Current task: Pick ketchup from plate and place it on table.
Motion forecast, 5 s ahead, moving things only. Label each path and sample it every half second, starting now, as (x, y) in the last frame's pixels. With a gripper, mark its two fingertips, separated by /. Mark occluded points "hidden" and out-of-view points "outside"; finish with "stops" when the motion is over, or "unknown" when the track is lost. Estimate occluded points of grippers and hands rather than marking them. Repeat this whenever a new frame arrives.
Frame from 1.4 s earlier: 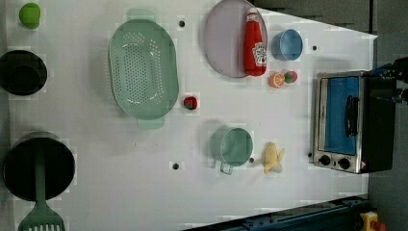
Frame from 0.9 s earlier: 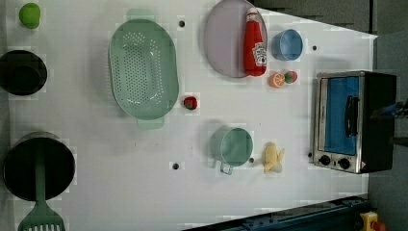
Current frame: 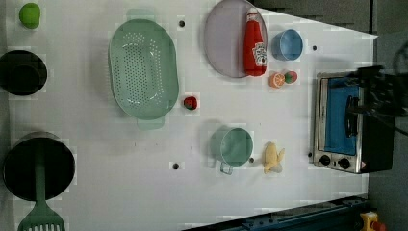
red ketchup bottle: (254, 45) (254, 45) (254, 45) (254, 45) (254, 44) (252, 44) (255, 41) (290, 43) (317, 50) (298, 82) (280, 114)
black robot gripper: (330, 82)/(350, 110) (302, 75)/(323, 93) (278, 68)/(299, 79) (263, 59)/(283, 68) (250, 53)/(269, 60) (240, 52)/(261, 56) (242, 50)/(263, 53) (277, 53)/(300, 57) (303, 60)/(327, 65) (285, 90)/(307, 94) (267, 119)/(288, 123)

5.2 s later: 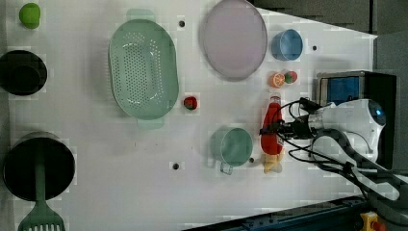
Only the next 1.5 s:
red ketchup bottle: (272, 127) (270, 115) (265, 111) (265, 111)
toy orange half: (276, 80) (278, 75) (279, 71) (279, 71)
black robot gripper: (260, 131)/(280, 135) (264, 115)/(284, 119) (293, 92)/(312, 105) (324, 75)/(342, 94)

